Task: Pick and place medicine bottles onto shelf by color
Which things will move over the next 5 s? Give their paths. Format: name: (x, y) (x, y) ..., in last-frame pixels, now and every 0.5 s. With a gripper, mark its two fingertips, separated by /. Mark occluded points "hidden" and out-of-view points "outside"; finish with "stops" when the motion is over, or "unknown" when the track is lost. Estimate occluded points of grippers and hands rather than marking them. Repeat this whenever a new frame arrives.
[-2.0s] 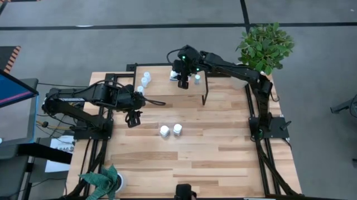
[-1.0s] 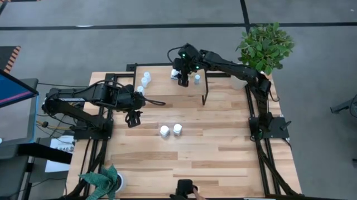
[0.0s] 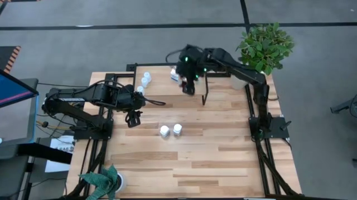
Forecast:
robot's right gripper: (179, 86)/(180, 77) (196, 113)/(196, 105) (192, 131)/(193, 125) (182, 136)/(181, 127) (178, 136)/(175, 125) (180, 132)/(175, 122) (178, 132)/(174, 122) (178, 138)/(175, 128) (175, 139)/(176, 129) (174, 139)/(177, 129) (177, 140)/(174, 130)

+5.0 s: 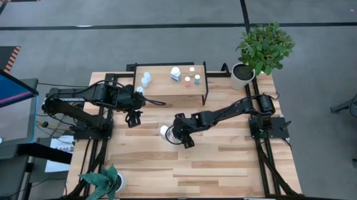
white bottle with blue label: (175, 132) (174, 131) (172, 121) (171, 97) (171, 85) (170, 83) stops
robot's left gripper: (140, 104)/(142, 112) (140, 104)/(142, 112) (140, 104)/(142, 112) (140, 104)/(142, 112) (140, 104)/(142, 112) (140, 104)/(142, 112) (140, 104)/(142, 112) (140, 104)/(142, 112) (144, 104)/(146, 112) (152, 106)/(154, 114) (153, 116)/(156, 126)
robot's right gripper: (177, 140)/(174, 130) (175, 137)/(174, 130) (174, 131)/(174, 125) (170, 100)/(171, 94) (170, 84)/(172, 79) (169, 84)/(170, 78) (168, 83)/(170, 75) (168, 80)/(170, 71) (200, 92)/(203, 84) (226, 109)/(230, 101) (224, 119)/(228, 111)

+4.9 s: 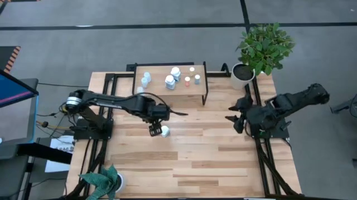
robot's left gripper: (155, 115)/(157, 124) (152, 118)/(156, 127) (157, 117)/(162, 126) (161, 117)/(166, 126) (162, 117)/(168, 125) (162, 125)/(167, 133) (161, 126)/(167, 134) (163, 128)/(170, 135) (168, 128)/(175, 135) (169, 127)/(175, 134) (170, 122)/(175, 130)
robot's right gripper: (225, 117)/(229, 109) (220, 124)/(224, 115) (227, 123)/(228, 114) (227, 118)/(227, 109) (222, 114)/(223, 105) (221, 119)/(221, 109) stops

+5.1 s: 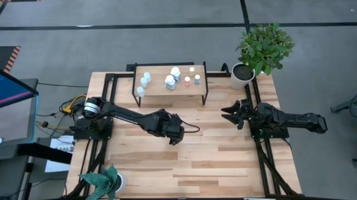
white bottle with blue label: hidden (176, 129) (176, 129) (175, 129) (175, 129) (176, 130) (179, 131) (180, 132) (181, 133) (182, 134) (183, 136)
robot's left gripper: (171, 121)/(176, 129) (155, 109)/(157, 119) (144, 114)/(147, 122) (153, 117)/(156, 123) (160, 117)/(164, 123) (168, 117)/(172, 123) (170, 116)/(174, 122) (170, 118)/(173, 124) (175, 119)/(178, 125) (171, 119)/(174, 126) (170, 121)/(173, 127)
robot's right gripper: (221, 115)/(221, 110) (218, 111)/(219, 105) (196, 120)/(198, 114) (179, 129)/(180, 124) (176, 131)/(177, 127) (178, 131)/(179, 128) (180, 133)/(181, 129) (183, 134)/(184, 130) (185, 136)/(186, 133) stops

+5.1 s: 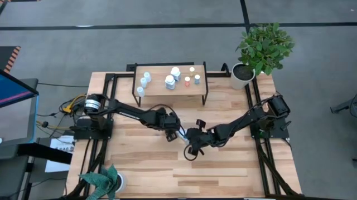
robot's left gripper: (170, 121)/(173, 128) (173, 122)/(176, 128) (177, 122)/(179, 129) (179, 125)/(181, 132) (177, 125)/(179, 132) (179, 126)/(181, 133) (178, 127)/(180, 134) (172, 122)/(174, 129) (165, 120)/(167, 128) (162, 125)/(163, 133) (167, 128)/(168, 135)
robot's right gripper: (186, 138)/(187, 134) (188, 137)/(189, 134) (187, 141)/(189, 138) (190, 146)/(191, 142) (194, 151)/(195, 147) (192, 147)/(194, 143) (189, 142)/(191, 139) (192, 140)/(194, 136) (199, 140)/(201, 137) (202, 138)/(203, 135) (203, 138)/(203, 135)

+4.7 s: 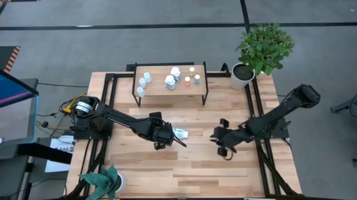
robot's left gripper: (162, 125)/(163, 132) (172, 127)/(172, 135) (173, 131)/(173, 137) (175, 130)/(175, 132) (176, 132)/(176, 133) (176, 132)/(176, 133) (176, 132)/(177, 133) (173, 131)/(173, 132) stops
robot's right gripper: (208, 140)/(209, 136) (198, 136)/(198, 133) (191, 137)/(191, 134) (189, 136)/(190, 132) (186, 137)/(186, 133) (189, 137)/(190, 134) (186, 137)/(187, 134) (181, 133)/(182, 130) (180, 132)/(181, 128) (180, 130)/(181, 127) (184, 130)/(185, 126)

